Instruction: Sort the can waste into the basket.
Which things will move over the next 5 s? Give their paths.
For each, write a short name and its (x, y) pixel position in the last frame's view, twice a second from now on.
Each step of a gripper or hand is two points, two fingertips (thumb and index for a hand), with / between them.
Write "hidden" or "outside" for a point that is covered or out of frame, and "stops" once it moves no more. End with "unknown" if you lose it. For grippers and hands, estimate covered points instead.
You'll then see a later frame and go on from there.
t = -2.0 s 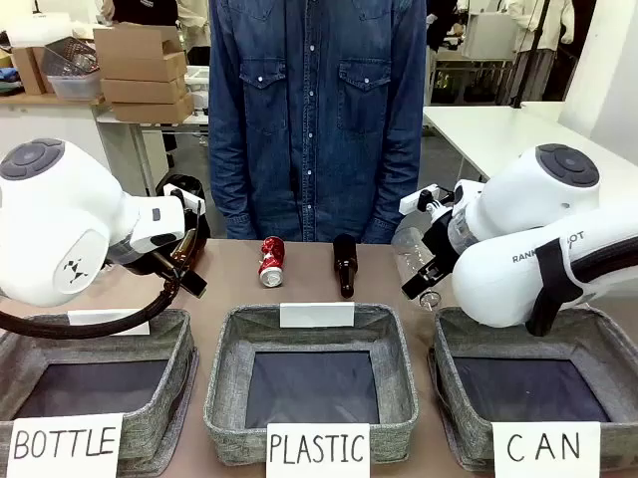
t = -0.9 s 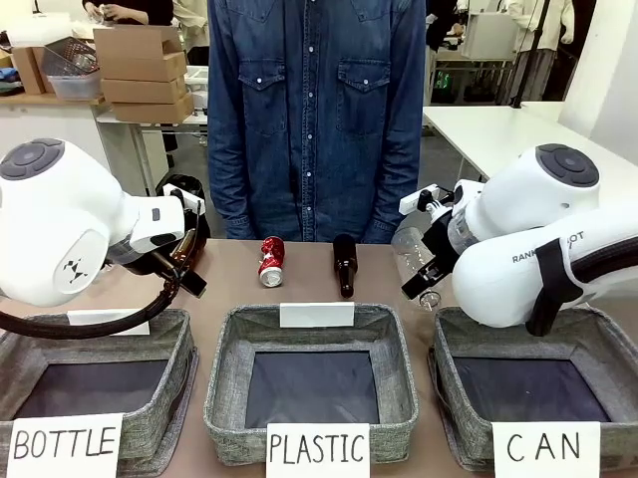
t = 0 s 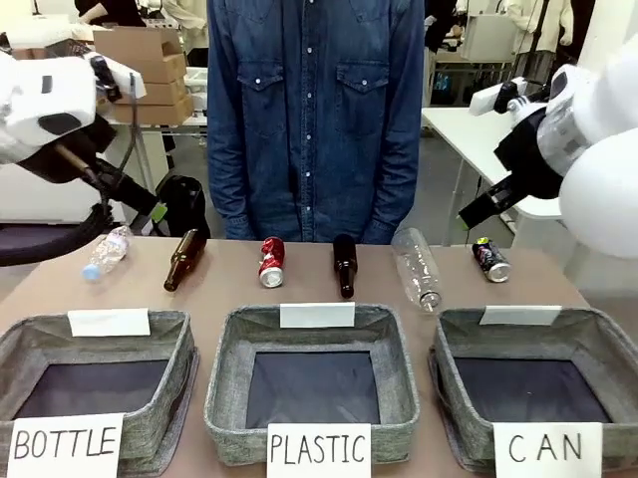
brown glass bottle: (346, 263) (346, 263) (346, 263) (346, 263) (346, 263) (341, 232) (318, 79) (308, 54) (270, 100) (151, 271) (111, 379)
hand on the left: outside outside outside outside outside outside (261, 238)/(253, 246) (288, 126)/(292, 145) (283, 89)/(270, 108) (167, 277)/(128, 297) (137, 372)/(102, 407)
hand on the right: outside outside outside (336, 206)/(335, 220) (331, 236)/(345, 250) (329, 217)/(340, 233) (327, 69)/(302, 85) (327, 53)/(293, 75) (344, 118)/(310, 150) (368, 241)/(374, 247) (378, 242)/(384, 248)
robot's left gripper: (155, 210)/(116, 183) (137, 215)/(125, 209) (38, 118)/(69, 169) (46, 118)/(71, 171) (43, 120)/(68, 173) (171, 133)/(157, 176) (170, 142)/(150, 184) (20, 138)/(16, 193) (114, 148)/(102, 196) outside outside
robot's right gripper: (507, 196)/(464, 218) (510, 214)/(483, 214) (587, 217)/(597, 168) (596, 210)/(606, 157) stops

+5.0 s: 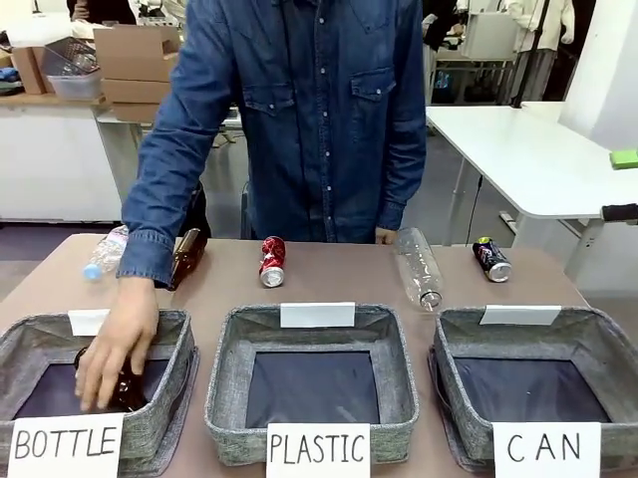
crushed red can: (272, 262) (272, 262) (272, 262) (272, 262) (272, 262) (272, 262) (272, 262) (275, 261) (269, 259) (197, 246) (109, 230)
large clear plastic bottle: (418, 269) (418, 269) (418, 269) (418, 269) (418, 269) (418, 269) (420, 269) (367, 148) (335, 54) (320, 161) (307, 314)
hand on the left: (137, 372)/(102, 407) (247, 231)/(242, 242) outside outside outside outside outside outside outside outside outside
hand on the right: (378, 242)/(384, 248) outside (371, 243)/(378, 249) (365, 242)/(372, 248) (366, 240)/(372, 247) (391, 223)/(409, 239) (395, 243)/(434, 254) (385, 141)/(352, 168) (365, 69)/(341, 81) (337, 163)/(337, 178) (308, 295)/(328, 319)
robot's left gripper: outside outside outside (192, 155)/(160, 194) (268, 202)/(228, 222) (293, 231)/(255, 242) (293, 258)/(256, 267) (280, 266)/(274, 267) (280, 262)/(265, 265) (242, 238)/(227, 240) (126, 202)/(111, 205)

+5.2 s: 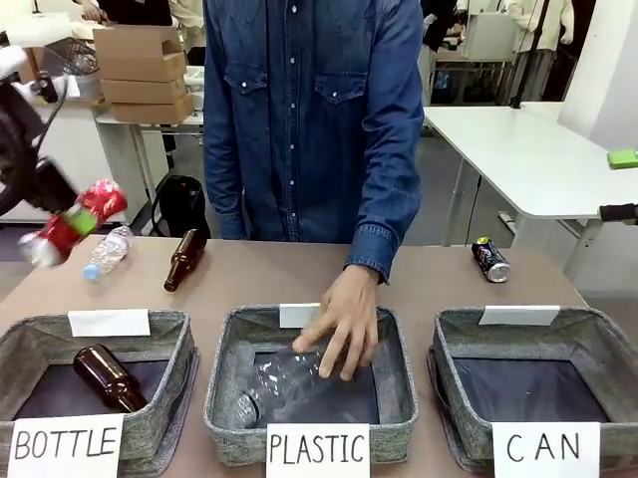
crushed red can: (74, 223) (36, 260) (72, 249) (253, 235) (491, 260) (533, 287) (538, 342) (539, 381) stops
brown glass bottle: (185, 258) (185, 258) (185, 258) (185, 258) (185, 258) (185, 258) (188, 259) (246, 202) (302, 145) hidden (259, 114)
large clear plastic bottle: (302, 375) (317, 382) stops
hand on the left: outside outside outside outside outside (218, 211)/(219, 222) (212, 241)/(193, 245) (252, 195)/(249, 210) (294, 105)/(320, 127) (290, 45)/(316, 48) (250, 105)/(261, 117)
hand on the right: (296, 348)/(324, 375) (329, 287)/(352, 317) (350, 211)/(350, 218) (368, 241)/(374, 248) outside (368, 242)/(374, 248) (369, 242)/(376, 248) (373, 242)/(380, 248) (373, 243)/(379, 249) outside outside
robot's left gripper: (87, 229)/(77, 227) (37, 272)/(38, 262) (45, 267)/(43, 259) (265, 233)/(265, 218) (493, 265)/(496, 250) (533, 313)/(535, 298) (532, 304)/(537, 280) (531, 300)/(537, 267) (466, 262)/(478, 236) (258, 200)/(270, 177) (41, 280)/(55, 281)
robot's right gripper: (599, 213)/(609, 160) (599, 213)/(609, 160) (599, 213)/(609, 160) outside outside outside outside outside outside outside (534, 230)/(545, 180)

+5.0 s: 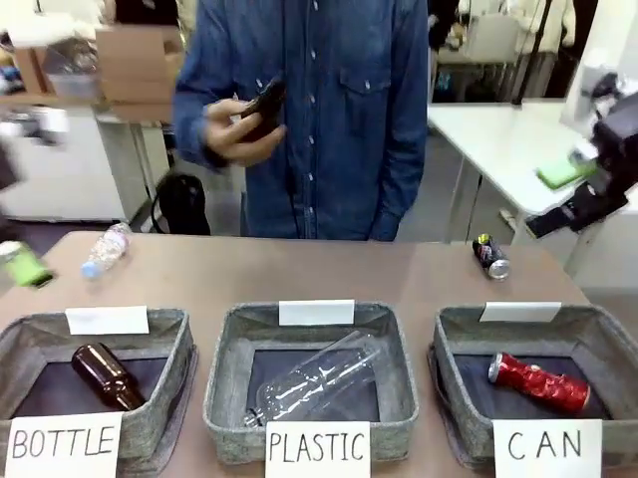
brown glass bottle: (259, 114) (161, 235) (63, 356) (42, 380) stops
small blue-capped plastic bottle: (109, 252) (109, 252) (109, 252) (109, 252) (109, 252) (109, 252) (109, 252) (115, 252) (179, 232) (303, 127) (324, 81)
hand on the left: (250, 105)/(261, 117) (161, 219)/(155, 241) (73, 334)/(48, 365) (210, 235)/(201, 254) outside outside (239, 229)/(231, 238) (140, 229)/(102, 233) (197, 227)/(165, 244) (302, 114)/(308, 138) (304, 73)/(319, 78)
robot's left gripper: (41, 280)/(55, 281) outside outside outside (16, 249)/(21, 284) (12, 243)/(18, 278) stops
robot's right gripper: (534, 230)/(545, 180) (513, 233)/(520, 182) (515, 232)/(524, 180) (515, 232)/(524, 181) (515, 232)/(524, 181) (515, 232)/(524, 181) (525, 247)/(504, 220) (582, 248)/(537, 238) (568, 237)/(524, 232) (522, 245)/(485, 245) (501, 265)/(468, 262)

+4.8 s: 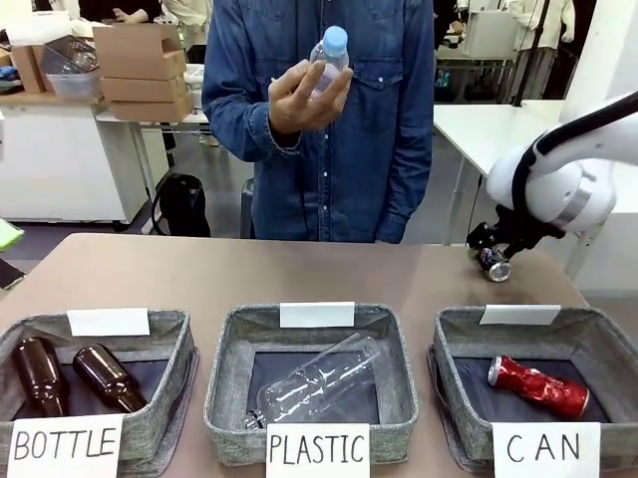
crushed red can: (539, 384) (539, 384) (539, 384) (539, 384) (539, 384) (539, 384) (539, 384) (539, 384) (539, 388) (539, 398) (539, 400)
black soda can: (491, 259) (491, 259) (492, 259) (493, 258) (498, 249) (535, 237) (574, 275) (577, 291) (573, 314) (563, 369) (561, 379)
small blue-capped plastic bottle: (326, 69) (320, 100) (257, 338) (264, 378) (271, 374) stops
hand on the left: (306, 63)/(322, 64) (302, 89)/(314, 99) (275, 318)/(251, 335) (279, 332)/(270, 354) (270, 244)/(264, 248) (267, 230)/(260, 236) outside outside outside outside outside
hand on the right: (376, 244)/(382, 250) (376, 244)/(382, 250) (378, 243)/(384, 249) (379, 243)/(385, 249) (378, 245)/(384, 251) outside (352, 243)/(359, 250) (352, 243)/(359, 250) outside outside outside
robot's right gripper: (504, 258)/(470, 256) (502, 267)/(469, 263) (489, 268)/(479, 267) (491, 267)/(476, 265) (490, 257)/(475, 255) (527, 242)/(516, 240) (558, 292)/(569, 304) (560, 294)/(579, 314) (557, 287)/(584, 314) (556, 280)/(590, 312) (540, 252)/(577, 253)

